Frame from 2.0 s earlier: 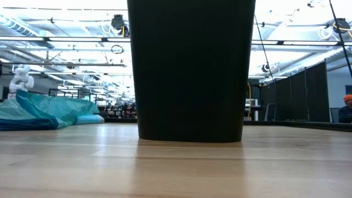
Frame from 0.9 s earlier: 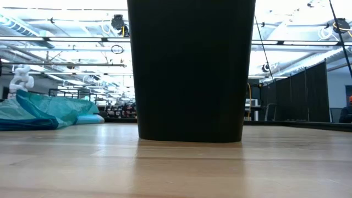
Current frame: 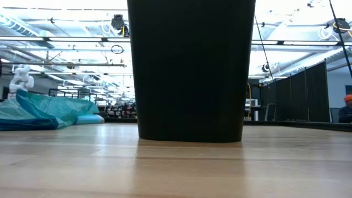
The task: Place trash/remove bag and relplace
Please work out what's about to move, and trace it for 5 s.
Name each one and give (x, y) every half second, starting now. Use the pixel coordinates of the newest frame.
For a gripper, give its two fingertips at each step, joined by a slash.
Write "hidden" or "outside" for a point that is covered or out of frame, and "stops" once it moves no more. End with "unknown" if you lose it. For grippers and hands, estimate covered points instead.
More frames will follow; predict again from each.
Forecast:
filled blue drawstring trash bag: hidden hidden hidden hidden hidden hidden hidden hidden (268, 7) (285, 31) (288, 63)

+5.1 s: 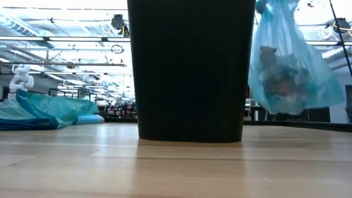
filled blue drawstring trash bag: (288, 69) (281, 91) (278, 96) stops
robot's left gripper: outside outside outside outside outside outside outside outside (75, 18)/(78, 4) (36, 46)/(51, 42) (23, 80)/(44, 78)
robot's right gripper: outside (270, 9)/(270, 9) (283, 48)/(283, 48) (279, 85)/(279, 85) (282, 98)/(282, 98) (273, 80)/(285, 84) (280, 49)/(294, 57) (302, 42)/(319, 49) (304, 27)/(322, 37) (297, 11)/(315, 26) (296, 20)/(315, 35)

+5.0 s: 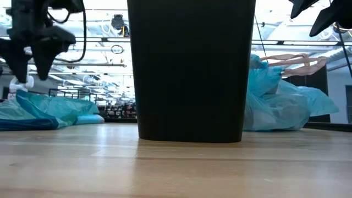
empty blue trash bag: (41, 112) (47, 113) (54, 114) (64, 108) (78, 89) (93, 71) (100, 45) (106, 21) (114, 12) (116, 11) (119, 7)
robot's left gripper: (23, 80)/(44, 78) (19, 92)/(42, 92) (34, 105)/(48, 105) (75, 80)/(76, 80) (103, 26)/(103, 26) outside outside outside outside outside outside
robot's right gripper: (296, 20)/(315, 35) (296, 17)/(313, 34) (295, 5)/(308, 25) (301, 1)/(312, 23) outside/(299, 16) outside outside outside outside/(180, 4) outside outside

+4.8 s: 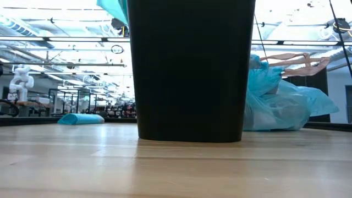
black trash bin: (191, 67) (191, 67) (191, 67) (191, 67) (191, 67) (191, 67) (191, 67) (191, 67) (191, 67) (191, 67) (198, 67)

